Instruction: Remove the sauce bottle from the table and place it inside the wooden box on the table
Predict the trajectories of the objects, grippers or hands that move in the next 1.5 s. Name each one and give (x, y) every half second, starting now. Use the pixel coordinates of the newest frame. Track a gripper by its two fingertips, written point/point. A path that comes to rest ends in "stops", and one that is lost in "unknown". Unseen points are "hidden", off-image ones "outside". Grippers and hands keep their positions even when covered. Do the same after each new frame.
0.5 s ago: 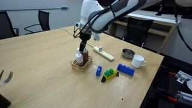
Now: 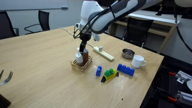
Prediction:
gripper: (84, 48)/(82, 55) (81, 44)/(79, 51) (76, 25)/(74, 32) (76, 25)/(74, 33)

